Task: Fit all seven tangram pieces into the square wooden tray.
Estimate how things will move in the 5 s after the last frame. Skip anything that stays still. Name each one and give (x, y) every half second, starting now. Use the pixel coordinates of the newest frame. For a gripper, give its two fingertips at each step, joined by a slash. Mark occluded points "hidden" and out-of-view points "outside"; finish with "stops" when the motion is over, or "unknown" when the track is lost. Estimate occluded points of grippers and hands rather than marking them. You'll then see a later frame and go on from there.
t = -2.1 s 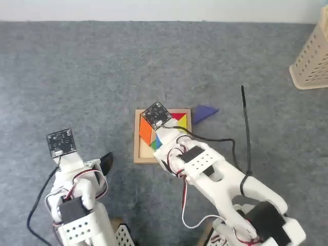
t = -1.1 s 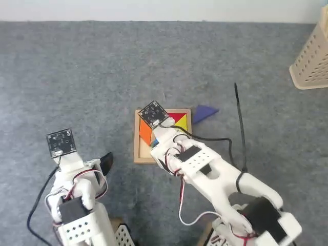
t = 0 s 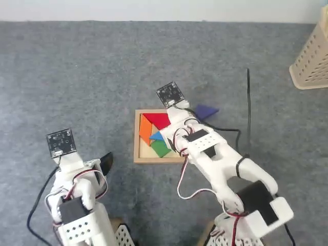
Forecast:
small blue triangle: (161, 137) (153, 140) (153, 140) (157, 142) (161, 144) (166, 146) (173, 150) (179, 153) hidden (178, 152) (178, 152)
right gripper: (166, 137)/(170, 134) (158, 140)/(162, 137) (163, 137)/(167, 134) (163, 140)/(168, 137) (164, 143)/(168, 140) (165, 146)/(169, 142) (172, 150)/(176, 146) (177, 153)/(181, 150) (174, 152)/(178, 148) (180, 151)/(184, 148) (182, 152)/(186, 148)

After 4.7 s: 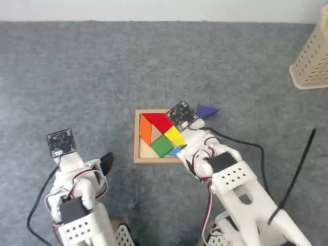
right gripper: (184, 151)/(188, 148) (181, 152)/(185, 149) (177, 151)/(181, 148) (175, 149)/(179, 146) (182, 146)/(187, 142) (179, 150)/(183, 147) (176, 152)/(181, 148) (181, 141)/(186, 139) (191, 124)/(196, 122) (201, 106)/(206, 105) (203, 104)/(208, 104)

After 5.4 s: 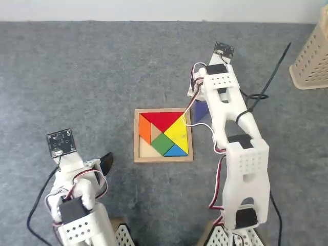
purple triangle: (203, 109) (200, 112) (202, 114) (207, 116) (209, 119) (207, 119) (207, 120) (206, 120) (205, 119) (204, 118) (203, 117)
right gripper: (204, 103)/(210, 104) (196, 106)/(202, 106) (198, 109)/(204, 110) (201, 113)/(208, 114) (200, 117)/(209, 118) (195, 116)/(211, 117) (195, 120)/(213, 120) (195, 120)/(213, 120) (197, 118)/(211, 118) (199, 114)/(206, 114) (199, 113)/(204, 113)

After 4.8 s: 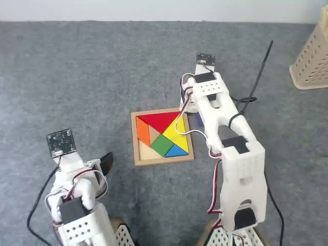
purple triangle: (203, 117) (203, 117) (202, 116) (204, 134) (204, 143) (204, 143) (206, 142) hidden hidden hidden hidden
right gripper: (199, 114)/(204, 114) (198, 111)/(203, 112) (200, 110)/(205, 111) (199, 122)/(205, 121) (199, 132)/(213, 128) (198, 146)/(215, 136) (200, 148)/(214, 139) (197, 145)/(211, 136) (191, 143)/(204, 134) (148, 153)/(157, 141) (142, 155)/(151, 143)

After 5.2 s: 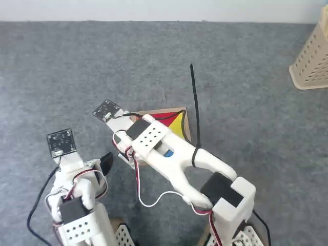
right gripper: (139, 155)/(149, 143) (140, 155)/(149, 144) (140, 156)/(150, 144) (140, 156)/(150, 144) (140, 156)/(150, 144) (141, 157)/(151, 145) (143, 158)/(153, 146) (144, 158)/(155, 146) (149, 154)/(160, 143) (153, 150)/(164, 140) (187, 151)/(198, 145)

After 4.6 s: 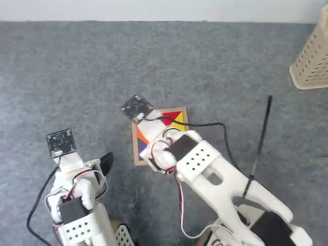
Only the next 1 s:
right gripper: (154, 149)/(165, 139) (196, 151)/(206, 146) (237, 154)/(247, 152)

